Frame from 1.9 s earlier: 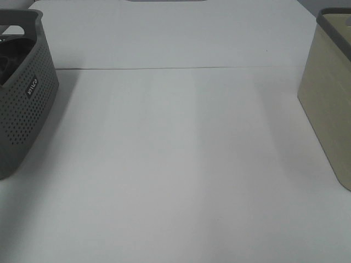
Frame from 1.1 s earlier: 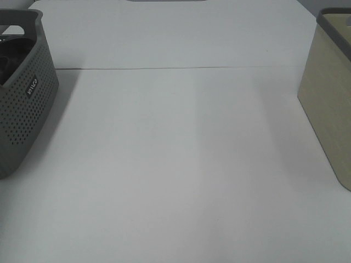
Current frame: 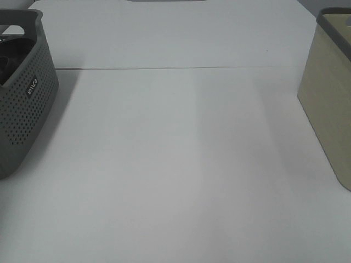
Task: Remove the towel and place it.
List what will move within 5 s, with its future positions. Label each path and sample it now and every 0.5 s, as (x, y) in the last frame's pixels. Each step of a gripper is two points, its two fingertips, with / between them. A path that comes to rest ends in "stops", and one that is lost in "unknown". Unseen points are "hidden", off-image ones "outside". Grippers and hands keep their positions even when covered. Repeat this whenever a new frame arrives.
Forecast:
dark grey towel: (12, 56) (12, 56) (12, 56) (11, 58) (11, 51) (26, 46) (46, 44) (66, 46) (86, 48) (100, 48) (105, 48)
right gripper: outside outside outside outside outside outside outside outside (169, 82)/(188, 104) (152, 85)/(166, 105) (139, 93)/(143, 110)

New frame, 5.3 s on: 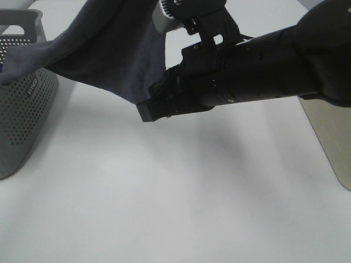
dark grey towel: (104, 49) (125, 77) (140, 57) (120, 58) (242, 57) (212, 56) (157, 55) (171, 51) (169, 45) (173, 43) (180, 44)
right gripper: (144, 99)/(141, 114) (180, 129)/(182, 133) (223, 59)/(227, 63) outside outside outside outside outside outside outside outside

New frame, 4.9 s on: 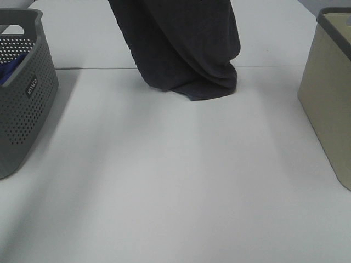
dark grey towel: (182, 44) (172, 42) (153, 47) (138, 54) (135, 55) (136, 55) (138, 56) (151, 57) (167, 58) (158, 43) (170, 44)

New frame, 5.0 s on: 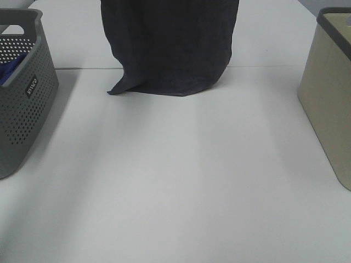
dark grey towel: (170, 44) (167, 45) (167, 48) (152, 52) (150, 66) (161, 101) (178, 147) (174, 190) (169, 195) (167, 193) (167, 193)
right gripper: outside outside outside outside outside outside (327, 101)/(330, 108) (322, 192)/(326, 197) (325, 233)/(329, 238) outside outside

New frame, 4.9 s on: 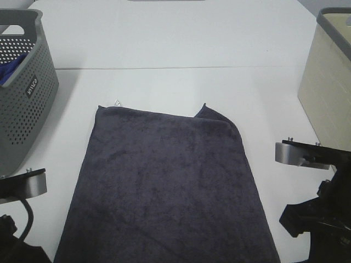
left gripper: outside outside outside outside outside outside outside (66, 126)/(105, 131) (69, 113)/(107, 118) (73, 99)/(111, 104) (84, 107)/(118, 113)
right gripper: outside outside outside outside outside outside outside (237, 114)/(281, 104) (228, 103)/(268, 96) (215, 91)/(252, 87) (207, 100)/(240, 95)

